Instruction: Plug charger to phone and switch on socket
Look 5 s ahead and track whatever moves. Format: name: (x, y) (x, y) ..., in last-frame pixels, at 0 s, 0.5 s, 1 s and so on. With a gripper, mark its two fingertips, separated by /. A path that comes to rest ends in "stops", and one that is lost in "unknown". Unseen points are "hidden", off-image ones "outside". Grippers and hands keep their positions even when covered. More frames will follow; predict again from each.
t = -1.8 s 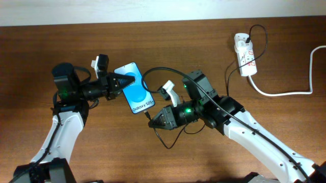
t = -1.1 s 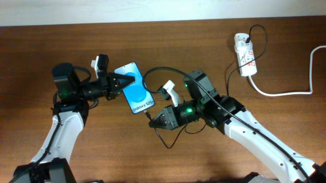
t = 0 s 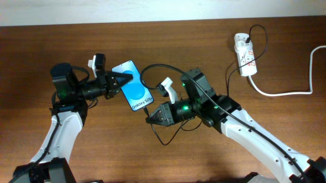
blue-screen Galaxy smartphone: (133, 85) (132, 86) (132, 86) (132, 83) (140, 82) (141, 85) (145, 88) (139, 83) (133, 79) stops
robot's left gripper: (132, 78)/(132, 77) (132, 79)/(132, 78) (132, 78)/(132, 78) (132, 75)/(132, 75) (142, 74)/(142, 74) (144, 78)/(144, 77) (150, 83)/(150, 83) (137, 72)/(137, 72) (134, 71)/(134, 71) stops
robot's right gripper: (147, 120)/(147, 120) (146, 120)/(146, 120) (145, 119)/(145, 119) (145, 115)/(145, 115) (145, 117)/(145, 117) (149, 113)/(151, 112) (151, 105)/(156, 105) (150, 107)/(157, 108) (146, 109)/(150, 109) (145, 108)/(147, 108) (141, 112)/(142, 112)

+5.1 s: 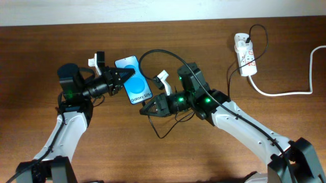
robot's left gripper: (134, 72)/(134, 71) (132, 72)/(132, 71) (132, 72)/(132, 72) (132, 72)/(132, 72) (132, 73)/(132, 73) (136, 78)/(136, 78) (136, 78)/(136, 78) (136, 79)/(136, 79) (133, 74)/(133, 74) (130, 70)/(130, 69) (133, 74)/(133, 74)
robot's right gripper: (140, 112)/(142, 112) (143, 110)/(145, 110) (142, 111)/(143, 111) (142, 112)/(142, 112) (140, 112)/(140, 112) (140, 116)/(140, 116) (140, 116)/(140, 116) (141, 115)/(141, 116) (146, 113)/(148, 113) (170, 104)/(174, 106) (191, 95)/(197, 97)

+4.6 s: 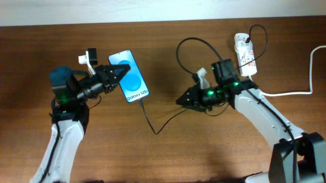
blue-screen Galaxy smartphone: (129, 76) (138, 87) (149, 100) (147, 91) (145, 95) (145, 98) (145, 100) (147, 100) stops
black charging cable: (212, 98) (216, 100) (216, 105) stops
robot's left gripper: (129, 67)/(129, 67) (136, 78)/(136, 78) (149, 92)/(149, 92) (147, 85)/(148, 84) (144, 90)/(146, 89) (143, 94)/(146, 92) (140, 95)/(146, 93) (140, 97)/(148, 94) (140, 97)/(149, 93) (138, 94)/(148, 90) (110, 105)/(131, 97)
robot's right gripper: (177, 102)/(182, 105) (195, 95)/(202, 97) (207, 102)/(216, 104) (208, 104)/(218, 106) (208, 105)/(218, 107) (208, 105)/(218, 107) (209, 105)/(219, 108) (209, 105)/(220, 108) (210, 105)/(222, 108) (210, 105)/(222, 108) (221, 106)/(225, 107)

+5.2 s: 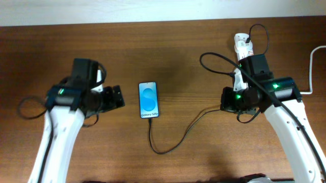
robot's left gripper: (97, 109)/(121, 100) (75, 126)/(105, 116) (72, 134)/(102, 125) stops
robot's right gripper: (223, 105)/(223, 105) (261, 89)/(261, 89) (286, 68)/(286, 68) (276, 59)/(276, 59) (264, 54)/(264, 54) (249, 52)/(249, 52) (251, 51)/(251, 51) (250, 51)/(250, 51) (250, 51)/(250, 51) (237, 55)/(237, 55) (232, 64)/(232, 65)

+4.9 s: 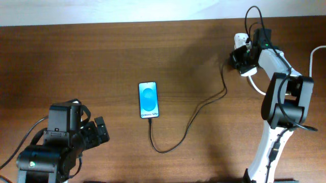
robot's left gripper: (72, 137)/(102, 127) (72, 137)/(102, 127) (71, 137)/(101, 127) (59, 156)/(91, 145) (73, 155)/(103, 149) (76, 155)/(106, 150) (77, 161)/(106, 155) (78, 178)/(108, 171) stops
robot's right gripper: (229, 62)/(229, 63) (264, 60)/(265, 60) (288, 55)/(288, 56) (299, 97)/(299, 97) (290, 148)/(292, 149) (272, 144)/(305, 160) (270, 141)/(303, 156) (247, 115)/(278, 111) (230, 107)/(255, 104) (230, 110)/(254, 110) (230, 110)/(254, 110)

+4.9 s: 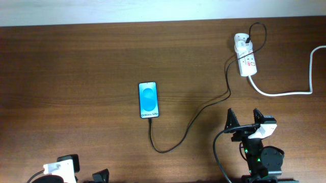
robot's left gripper: (78, 178)/(108, 171) (78, 178)/(108, 171) (78, 178)/(108, 171) (83, 132)/(111, 131) (79, 123)/(103, 115) (80, 117)/(107, 114) (78, 117)/(105, 114) stops

